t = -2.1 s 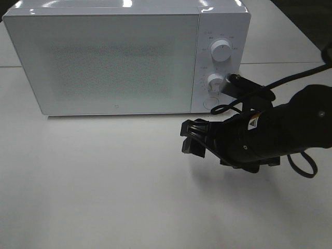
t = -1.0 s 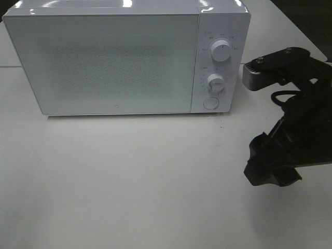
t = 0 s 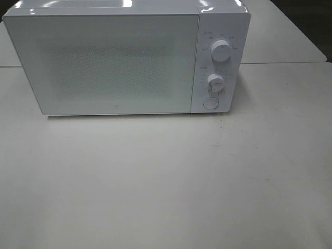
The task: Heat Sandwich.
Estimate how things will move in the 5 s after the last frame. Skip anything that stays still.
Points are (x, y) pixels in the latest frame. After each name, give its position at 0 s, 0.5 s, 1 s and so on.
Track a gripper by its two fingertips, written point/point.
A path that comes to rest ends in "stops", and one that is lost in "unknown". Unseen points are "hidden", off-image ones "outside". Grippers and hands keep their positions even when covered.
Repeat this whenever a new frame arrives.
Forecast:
black robot gripper: outside outside outside outside outside outside outside outside outside (219, 114)/(226, 110) (211, 119)/(217, 116)

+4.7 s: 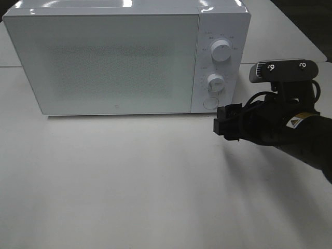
black robot gripper: (219, 114)/(226, 110) (206, 122)/(212, 119) (212, 115)/(215, 111) (217, 104)/(219, 107) (218, 116)/(220, 119) (218, 121)/(219, 125) (214, 114)/(215, 117) (211, 106)/(212, 109) (208, 103)/(209, 106) stops

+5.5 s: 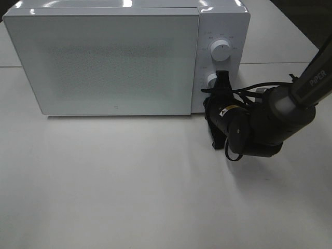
white microwave door: (108, 65) (81, 93) (59, 116) (52, 120) stops
black robot gripper: (208, 101)/(209, 104) (208, 101)/(209, 104) (207, 101)/(208, 104) (207, 101)/(208, 104) (208, 101)/(209, 104) (206, 107)/(209, 110) (205, 129)/(209, 132) (213, 135)/(218, 137) (226, 133)/(250, 141) (234, 136)/(271, 144) (234, 146)/(275, 142)

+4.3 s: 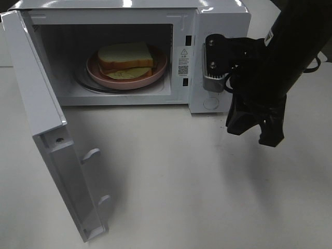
black robot gripper: (233, 132)/(270, 144) (234, 142)/(274, 143) (234, 153)/(278, 141) (217, 136)/(254, 133) (192, 117)/(222, 114) (166, 107)/(190, 105) (143, 100)/(161, 99) (136, 104)/(149, 105) (138, 93)/(144, 99) (142, 85)/(144, 90) (144, 85)/(145, 89)

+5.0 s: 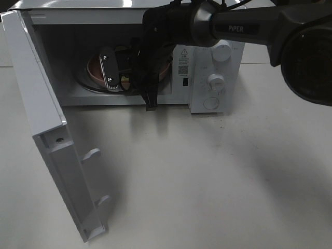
pink plate: (129, 68) (126, 74) (123, 80) (123, 86) (139, 92) (154, 98) (173, 106) (201, 119) (233, 122) (274, 108) (316, 99)
sandwich: (128, 61) (125, 67) (122, 72) (122, 77) (138, 82) (153, 88) (173, 95) (201, 108) (234, 112) (275, 98) (320, 90)
black robot gripper: (144, 85)/(145, 89) (147, 85)/(149, 90) (151, 86)/(152, 91) (157, 88)/(159, 93) (176, 95)/(177, 100) (194, 102)/(196, 108) (218, 112)/(219, 117) (249, 127)/(251, 133) (280, 134)/(282, 141) (309, 124)/(311, 130) outside

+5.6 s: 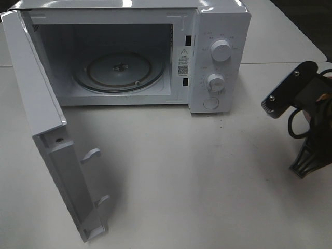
pink plate: (331, 106) (331, 122) (331, 132) (331, 143) (331, 151) stops
sandwich: (331, 98) hidden hidden hidden (331, 145) stops
black robot gripper: (326, 130)/(328, 135) (313, 132)/(314, 138) (310, 137)/(311, 142) (305, 145)/(305, 151) (300, 151)/(297, 159) (297, 146)/(290, 156) (294, 141)/(283, 154) (292, 145)/(277, 157) outside outside outside

